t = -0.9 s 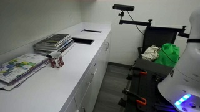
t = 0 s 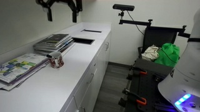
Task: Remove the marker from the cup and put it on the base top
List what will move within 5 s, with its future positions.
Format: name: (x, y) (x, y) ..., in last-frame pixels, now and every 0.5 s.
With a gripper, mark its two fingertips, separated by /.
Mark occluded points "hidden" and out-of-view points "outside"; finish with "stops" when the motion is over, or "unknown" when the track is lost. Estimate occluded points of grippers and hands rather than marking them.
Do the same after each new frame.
marker with black cap: (54, 59) (54, 59) (54, 59) (54, 59) (54, 59) (54, 59) (54, 59) (54, 59) (54, 59) (46, 49) (32, 54)
gripper: (73, 22)/(51, 20) (71, 38)/(53, 37) (63, 36)/(46, 33) (63, 39)/(47, 36) (62, 49)/(53, 45) (55, 52)/(52, 50) (55, 54)/(51, 52) (54, 57)/(51, 55) (53, 58)/(51, 57) (47, 49)/(45, 48) (32, 53)/(29, 52)

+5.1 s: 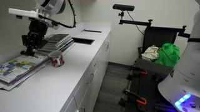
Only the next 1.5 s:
marker with black cap: (30, 55) (38, 72) (36, 81) (34, 88)
gripper: (31, 56)/(28, 55) (37, 72)/(34, 72) (36, 81)/(33, 81) (36, 70)/(23, 69)

